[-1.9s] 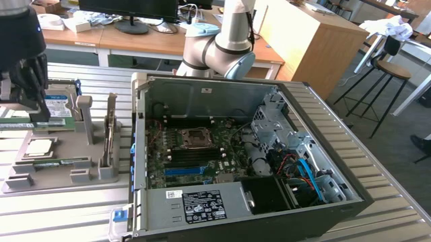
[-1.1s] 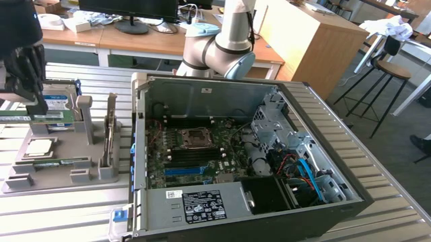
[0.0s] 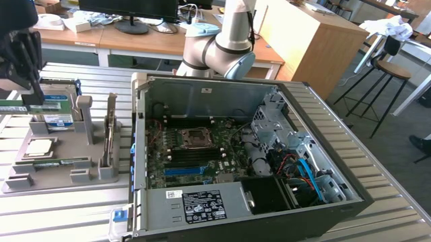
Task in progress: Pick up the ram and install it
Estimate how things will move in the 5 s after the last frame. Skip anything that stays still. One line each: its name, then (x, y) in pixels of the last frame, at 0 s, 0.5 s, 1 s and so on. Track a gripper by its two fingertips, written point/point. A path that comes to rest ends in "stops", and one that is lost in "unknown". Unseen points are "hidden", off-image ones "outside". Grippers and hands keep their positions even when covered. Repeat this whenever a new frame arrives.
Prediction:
green RAM stick: (21, 107) (19, 103) (19, 101) (20, 100) (21, 100) (23, 100) (26, 99) (33, 99) (39, 99) (46, 100) (53, 100)
black robot gripper: (33, 105)/(34, 102) (31, 101)/(33, 98) (31, 99)/(32, 96) (33, 98)/(34, 96) (34, 98)/(36, 95) (36, 98)/(37, 95) (40, 97)/(41, 95) (47, 97)/(48, 95) (54, 97)/(56, 95) (62, 97)/(63, 95) (69, 98)/(70, 95)

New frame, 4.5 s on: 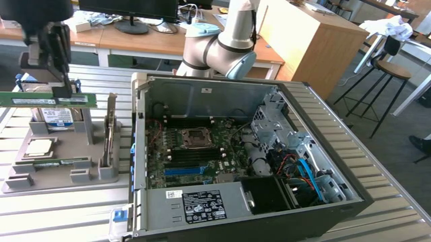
green RAM stick: (46, 100) (53, 100) (60, 100) (67, 100) (71, 100) (76, 101) (80, 101) (84, 101) (88, 101) (93, 101) (98, 101)
black robot gripper: (62, 97)/(63, 95) (69, 98)/(70, 95) (75, 98)/(77, 95) (82, 98)/(84, 95) (87, 98)/(88, 96) (91, 99)/(93, 96) (95, 99)/(97, 96) (99, 99)/(101, 96) (103, 99)/(105, 96) (108, 99)/(109, 96) (113, 99)/(114, 96)

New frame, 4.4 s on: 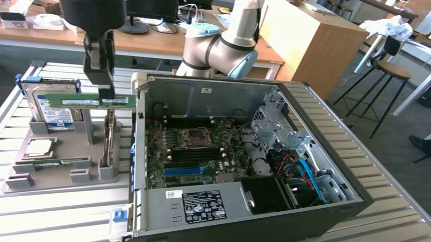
green RAM stick: (92, 101) (97, 101) (103, 101) (109, 101) (114, 101) (118, 102) (120, 102) (122, 102) (125, 102) (128, 102) (131, 102)
black robot gripper: (106, 99)/(108, 96) (112, 99)/(113, 96) (118, 99)/(119, 96) (123, 99)/(124, 97) (129, 99)/(130, 97) (133, 100)/(133, 97) (134, 100)/(135, 97) (137, 100)/(137, 97) (139, 100)/(140, 97) (142, 100)/(142, 97) (146, 100)/(146, 97)

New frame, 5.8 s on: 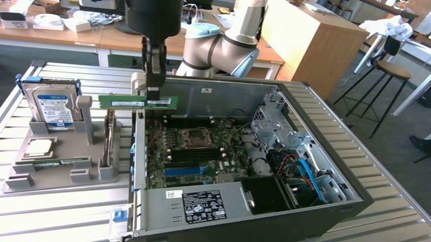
green RAM stick: (138, 102) (141, 102) (144, 103) (148, 103) (150, 103) (153, 103) (155, 103) (159, 103) (165, 103) (170, 104) (176, 104)
black robot gripper: (153, 100)/(154, 97) (156, 100)/(157, 98) (159, 101)/(159, 98) (162, 101)/(162, 98) (165, 101)/(165, 98) (167, 101)/(167, 98) (170, 101)/(170, 98) (174, 101)/(174, 98) (179, 101)/(179, 99) (185, 101)/(185, 99) (190, 102)/(190, 99)

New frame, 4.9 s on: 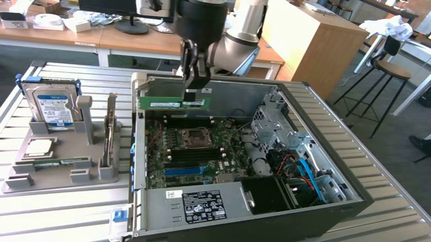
green RAM stick: (175, 104) (180, 104) (185, 104) (191, 104) (196, 105) (202, 105) (207, 105) (211, 105) stops
black robot gripper: (189, 101)/(189, 99) (195, 102)/(195, 99) (200, 102)/(200, 100) (206, 102)/(206, 100) (212, 103)/(211, 100) (217, 103)/(217, 100) (223, 103)/(222, 100) (226, 103)/(225, 100) stops

